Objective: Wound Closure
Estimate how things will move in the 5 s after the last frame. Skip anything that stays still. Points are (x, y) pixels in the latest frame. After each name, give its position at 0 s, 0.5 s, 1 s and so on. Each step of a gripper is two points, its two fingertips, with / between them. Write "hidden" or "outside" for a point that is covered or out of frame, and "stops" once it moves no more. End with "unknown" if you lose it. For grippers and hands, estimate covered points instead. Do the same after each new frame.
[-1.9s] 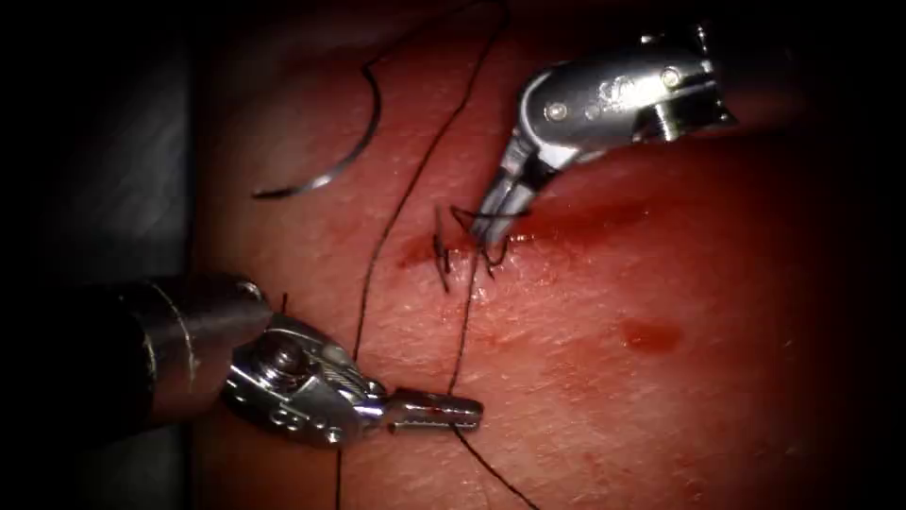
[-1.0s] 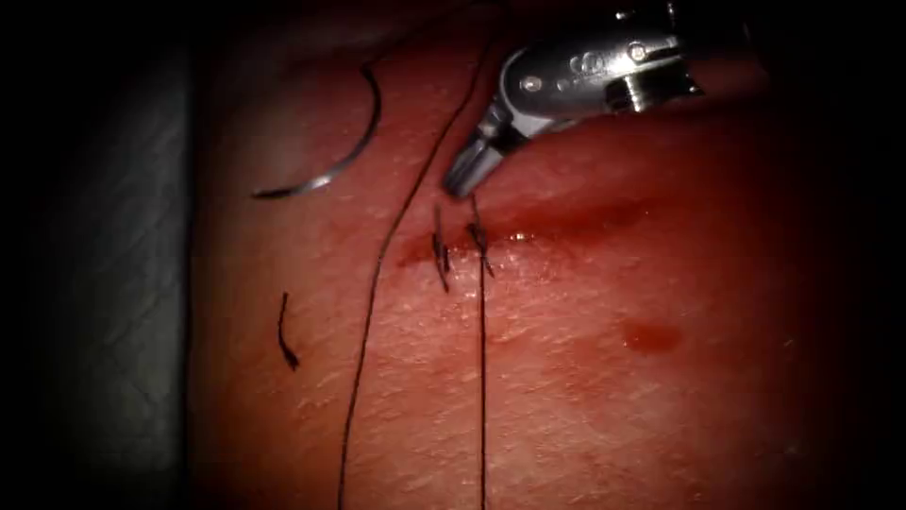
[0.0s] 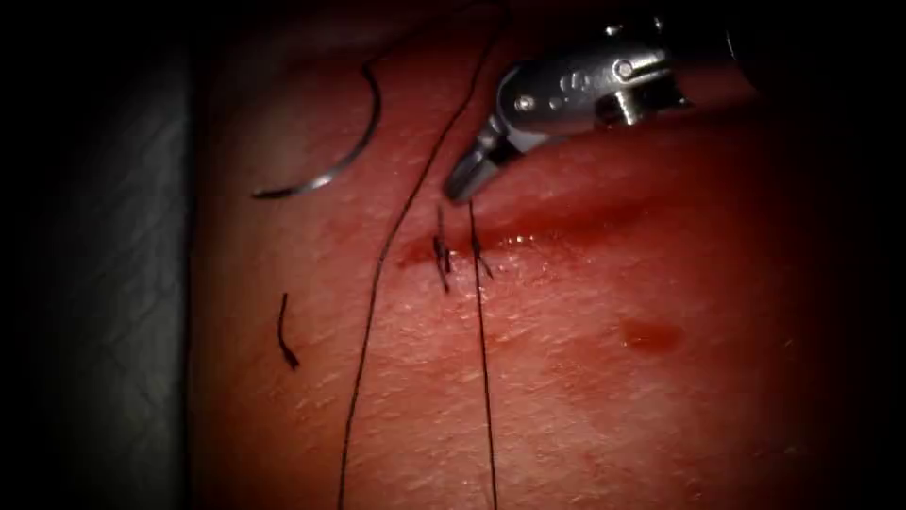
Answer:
long black suture thread: (423, 248) (420, 248) (421, 249) (425, 247) (426, 246) (428, 249) (444, 246) (460, 244) (464, 237) (468, 231) (468, 230)
left gripper: outside outside (504, 380)/(497, 408) (522, 343)/(514, 371) (529, 327)/(521, 355) (527, 331)/(520, 358) (559, 256)/(552, 283) (592, 180)/(585, 208) (549, 136)/(543, 159) (506, 92)/(502, 110) (464, 72)/(461, 88)
right gripper: (446, 191)/(457, 200) (500, 93)/(544, 170) (509, 215)/(524, 247) (444, 284)/(448, 298) (455, 286)/(458, 302) (496, 284)/(500, 301) (411, 287)/(414, 302) (326, 289)/(328, 303) (332, 272)/(346, 320) (339, 255)/(363, 337) (350, 238)/(381, 341)

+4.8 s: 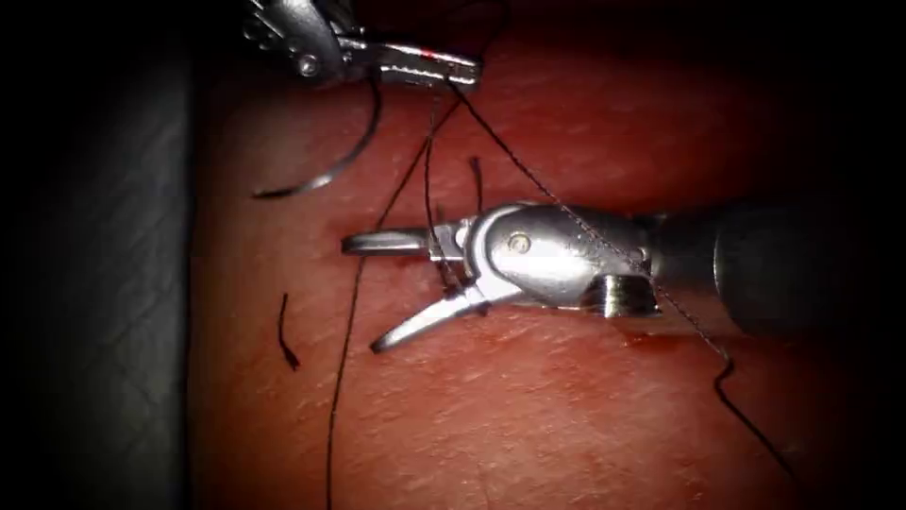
long black suture thread: (470, 227) (465, 235) (457, 244) (454, 254) (457, 262) (460, 259) (464, 257) stops
left gripper: (480, 65)/(477, 81) (440, 81)/(438, 98) (399, 129)/(396, 146) (411, 199)/(406, 214) (453, 254)/(449, 269) (472, 259)/(469, 274) (491, 263)/(489, 279) (507, 267)/(505, 284) (507, 273)/(506, 290) (508, 278)/(507, 295) (484, 240)/(483, 258)
right gripper: (343, 245)/(374, 347) (361, 228)/(391, 332) (389, 189)/(417, 293) (409, 156)/(429, 255) (421, 142)/(427, 233) (443, 148)/(429, 222) (465, 155)/(431, 211) (481, 162)/(435, 202) (472, 172)/(444, 199) (464, 182)/(452, 195) (465, 199)/(461, 208)

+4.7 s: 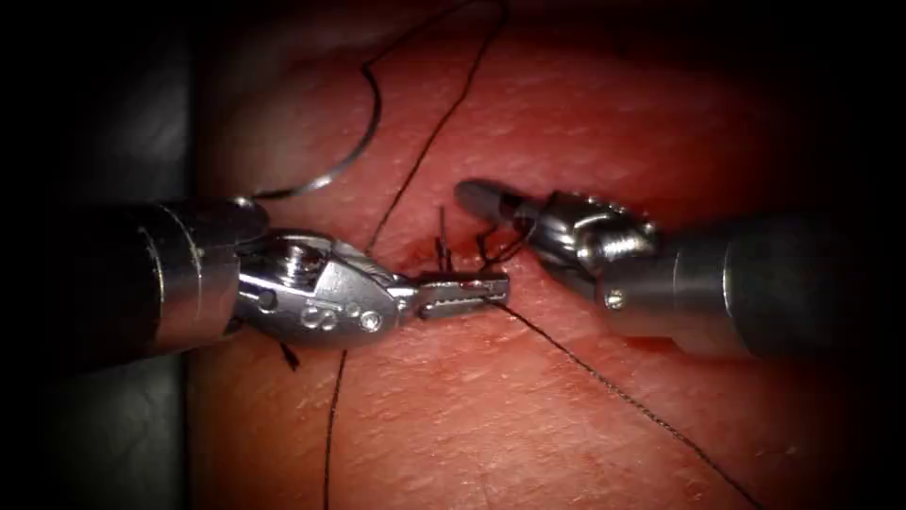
long black suture thread: (467, 258) (462, 247) (458, 237) (453, 220) (453, 208) (451, 205) (448, 203) (448, 203) (454, 205) (449, 199) (429, 184)
left gripper: (508, 280)/(507, 297) (468, 214)/(467, 231) (428, 147)/(427, 165) (411, 60)/(409, 77) outside outside outside outside outside outside outside
right gripper: (460, 186)/(456, 194) (468, 207)/(465, 217) (477, 229)/(474, 239) (476, 256)/(472, 268) (478, 273)/(473, 283) (479, 272)/(474, 282) (477, 264)/(472, 274) (483, 260)/(468, 282) (502, 261)/(464, 315) (525, 239)/(473, 312) (552, 183)/(501, 256)

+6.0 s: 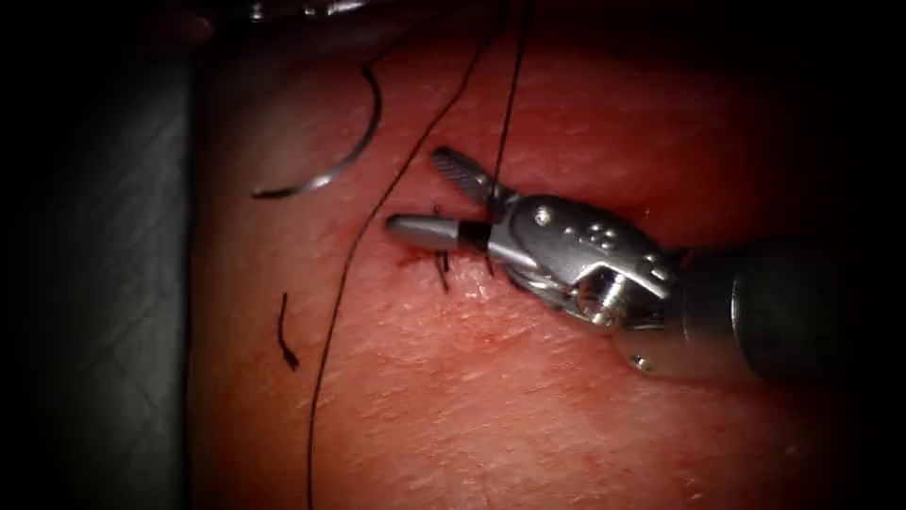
long black suture thread: (425, 184) (425, 184) (425, 184) (415, 177) (439, 211) (431, 224) (395, 209) (414, 265) (432, 312) (420, 299) (375, 282)
left gripper: outside outside outside outside (358, 61)/(360, 88) outside outside (367, 81)/(381, 361) (374, 132)/(376, 368) (366, 209)/(361, 394) (277, 239)/(287, 416)
right gripper: (433, 152)/(386, 224) (427, 155)/(383, 229) (422, 159)/(379, 234) (426, 178)/(401, 229) (552, 169)/(517, 245) (643, 174)/(611, 249) (676, 180)/(646, 253) (669, 184)/(638, 259) (659, 189)/(627, 264) (655, 194)/(622, 269) (650, 197)/(617, 273)

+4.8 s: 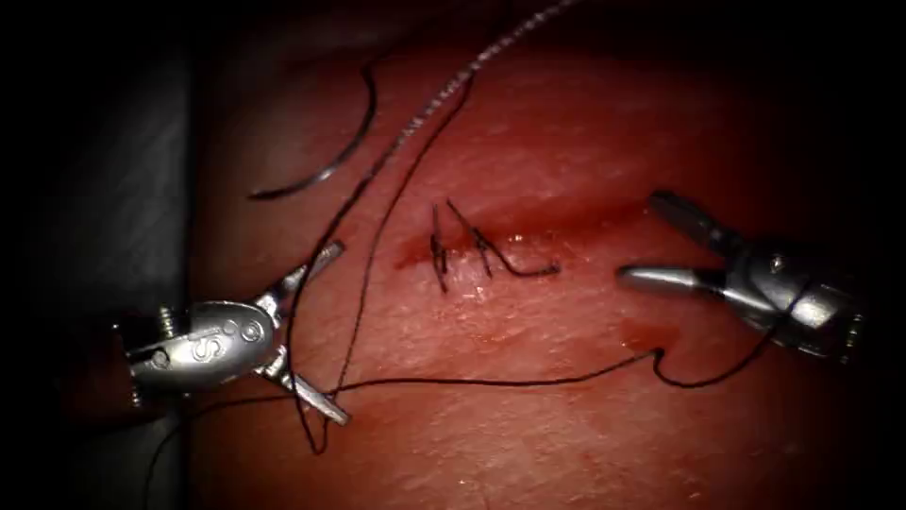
long black suture thread: (403, 269) (333, 300) (333, 305) (332, 304) (326, 288) (320, 272) (326, 269) (332, 270) (328, 274) (322, 280) (307, 288)
left gripper: (341, 246)/(347, 421) (181, 228)/(197, 408) (128, 248)/(142, 445) (179, 319)/(181, 483) (340, 337)/(334, 482) (502, 355)/(487, 482) (556, 292)/(558, 393) (578, 229)/(596, 301) (574, 245)/(583, 281) (562, 245)/(565, 259) (512, 214)/(515, 229)
right gripper: (651, 197)/(619, 273) (648, 197)/(614, 273) (643, 200)/(609, 279) (640, 203)/(603, 282) (641, 204)/(605, 283) (641, 205)/(607, 283) (653, 203)/(619, 280) (663, 201)/(630, 278) (659, 202)/(626, 280) (651, 203)/(619, 281) (568, 198)/(540, 284)

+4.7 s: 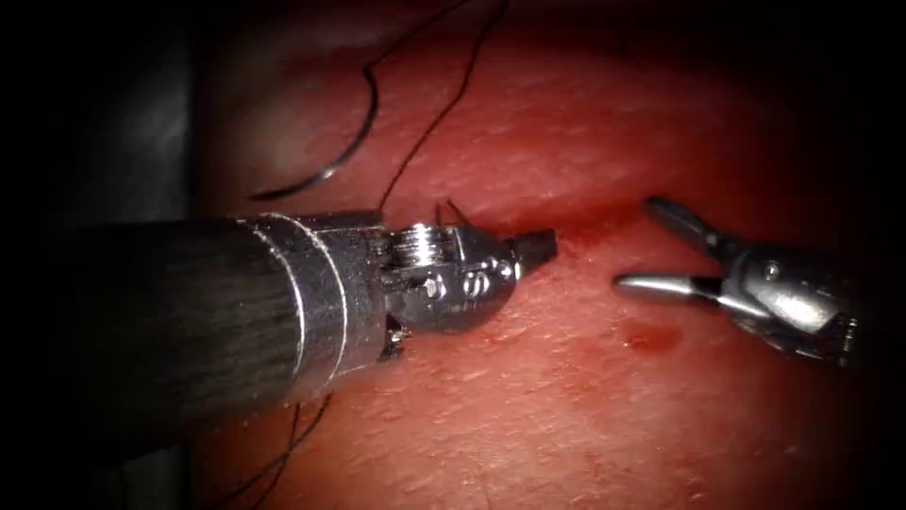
long black suture thread: (319, 283) (300, 290) stops
left gripper: (552, 235)/(555, 249) (486, 200)/(488, 215) (481, 198)/(484, 214) (483, 195)/(487, 211) (492, 199)/(495, 216) (436, 197)/(438, 214) (380, 180)/(381, 194) (328, 159)/(329, 170) (277, 137)/(277, 145) (266, 142)/(266, 149) (266, 149)/(266, 156)
right gripper: (646, 203)/(614, 282) (517, 195)/(490, 286) (464, 183)/(432, 268) (416, 177)/(394, 264) (417, 208)/(409, 233) (446, 175)/(415, 247) (476, 170)/(439, 256) (505, 176)/(467, 261) (534, 182)/(495, 265) stops

